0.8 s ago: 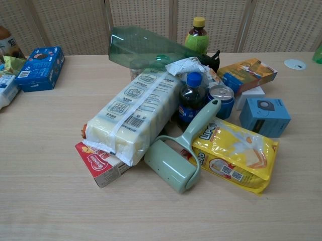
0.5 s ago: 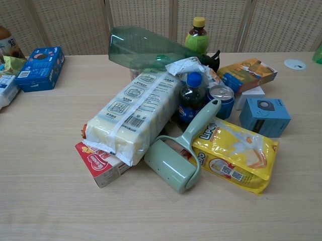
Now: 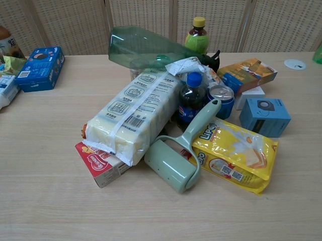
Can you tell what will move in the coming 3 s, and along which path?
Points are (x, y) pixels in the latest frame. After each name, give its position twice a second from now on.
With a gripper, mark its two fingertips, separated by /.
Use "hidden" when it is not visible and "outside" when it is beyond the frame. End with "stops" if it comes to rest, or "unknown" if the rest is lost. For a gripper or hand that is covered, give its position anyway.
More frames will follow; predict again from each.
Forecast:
translucent green spray bottle: (157, 50) (157, 50) (157, 50) (157, 50) (157, 50) (150, 37) hidden
robot gripper: outside outside (88, 58)/(100, 2) (122, 63)/(136, 10) (127, 68)/(138, 22) (118, 53)/(128, 10) outside

